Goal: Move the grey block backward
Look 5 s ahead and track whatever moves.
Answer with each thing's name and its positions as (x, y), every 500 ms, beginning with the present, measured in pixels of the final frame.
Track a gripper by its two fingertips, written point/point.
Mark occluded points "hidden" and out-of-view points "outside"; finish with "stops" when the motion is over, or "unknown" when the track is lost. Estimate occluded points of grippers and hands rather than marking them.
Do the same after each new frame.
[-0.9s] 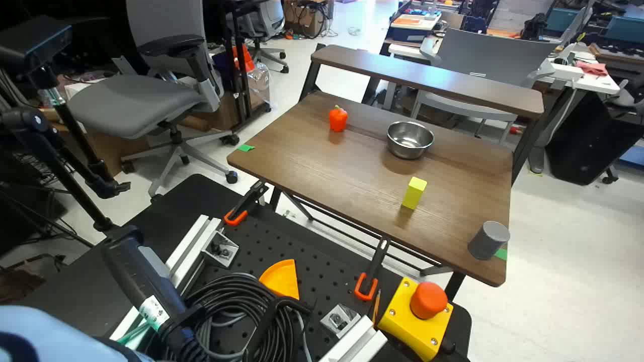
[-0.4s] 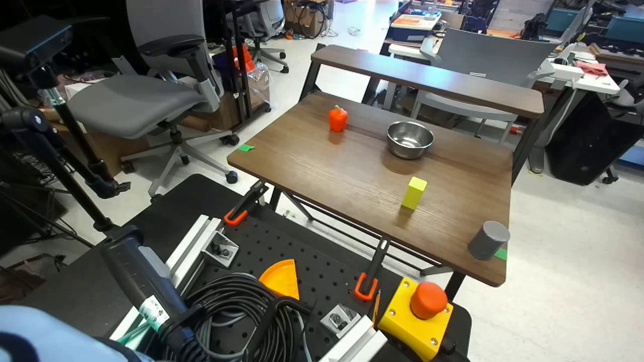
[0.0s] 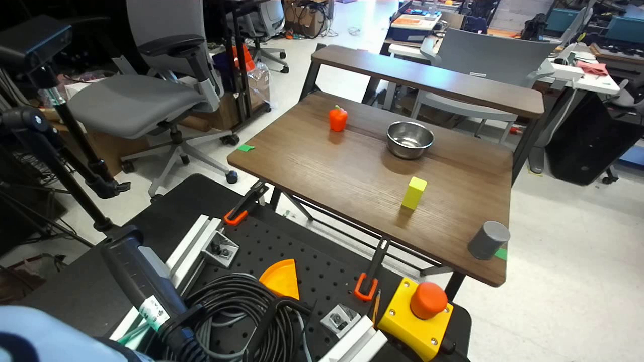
grey cylindrical block: (488, 240) (488, 240) (488, 240) (488, 240) (488, 240) (489, 240) (497, 240) (518, 186) (495, 147) (482, 151) (471, 162)
gripper: outside (619, 68)/(510, 48) (583, 143)/(510, 115) (557, 202)/(491, 178) (541, 235)/(478, 216) (529, 248)/(475, 232) (513, 249)/(485, 241) (534, 198)/(505, 190) (506, 151)/(482, 141) (489, 162)/(468, 153) (478, 171)/(459, 162)

